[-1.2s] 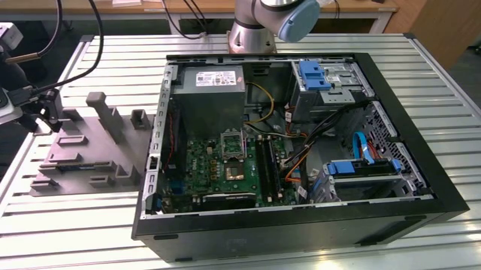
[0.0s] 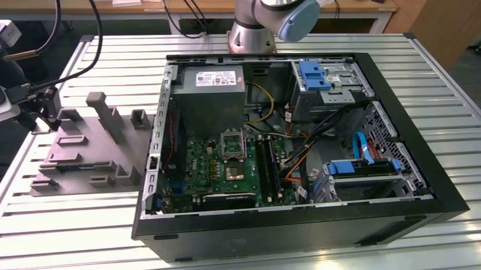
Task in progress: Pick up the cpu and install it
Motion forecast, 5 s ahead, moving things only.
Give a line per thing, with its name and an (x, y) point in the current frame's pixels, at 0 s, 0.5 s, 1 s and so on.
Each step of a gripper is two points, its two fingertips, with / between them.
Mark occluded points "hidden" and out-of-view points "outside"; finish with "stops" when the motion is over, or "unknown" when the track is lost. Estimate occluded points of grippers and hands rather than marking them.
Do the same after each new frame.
square CPU chip: (41, 133) (41, 132) (40, 132) (39, 131) (37, 128) (36, 127) (35, 127) stops
gripper: (58, 134)/(38, 135) (58, 133)/(38, 134) (57, 133)/(37, 134) (57, 132)/(37, 133) (53, 129)/(33, 130) (53, 128)/(33, 129) stops

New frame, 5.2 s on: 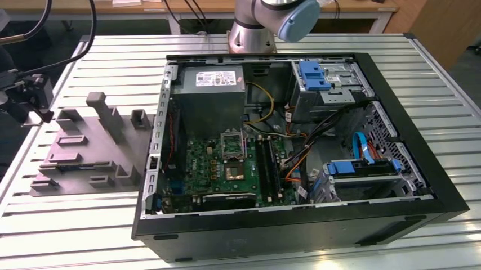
square CPU chip: (32, 124) (27, 120) (22, 115) (17, 111) (17, 111) (17, 110) stops
gripper: (50, 126)/(30, 127) (50, 125)/(29, 126) (38, 112)/(16, 113) (37, 112)/(15, 113) (37, 111)/(15, 112) stops

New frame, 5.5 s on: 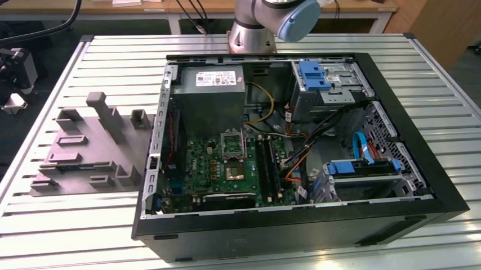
square CPU chip: (14, 107) (13, 107) (12, 106) (12, 106) (11, 105) (10, 105) (10, 104) (8, 102) stops

